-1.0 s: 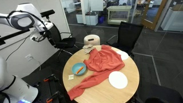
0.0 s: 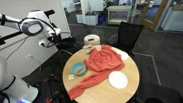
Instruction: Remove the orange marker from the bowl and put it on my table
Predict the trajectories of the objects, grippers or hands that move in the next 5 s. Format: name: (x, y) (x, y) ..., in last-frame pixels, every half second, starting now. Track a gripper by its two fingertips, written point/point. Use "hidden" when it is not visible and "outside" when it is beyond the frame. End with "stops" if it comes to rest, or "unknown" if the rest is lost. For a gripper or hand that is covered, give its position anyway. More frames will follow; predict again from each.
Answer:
gripper: (63, 52)/(60, 48) (71, 59)/(67, 55) (72, 59)/(68, 55) (74, 62)/(70, 58) (78, 66)/(74, 62) (81, 68)/(76, 64) (81, 69)/(77, 65) (82, 69)/(78, 66) (82, 71)/(78, 67) (81, 71)/(79, 69) (81, 70)/(80, 70)

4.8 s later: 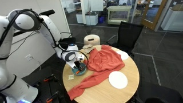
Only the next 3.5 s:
orange marker: (80, 70) (80, 69) (78, 62) (77, 55) (79, 54) (80, 56) (81, 58) (81, 58)
gripper: (81, 70)/(80, 70) (81, 69)/(80, 68) (79, 62)/(79, 61) (77, 55)/(76, 54) (79, 55)/(78, 54) (81, 56)/(80, 56) (82, 58)/(81, 57) (83, 57)/(80, 56)

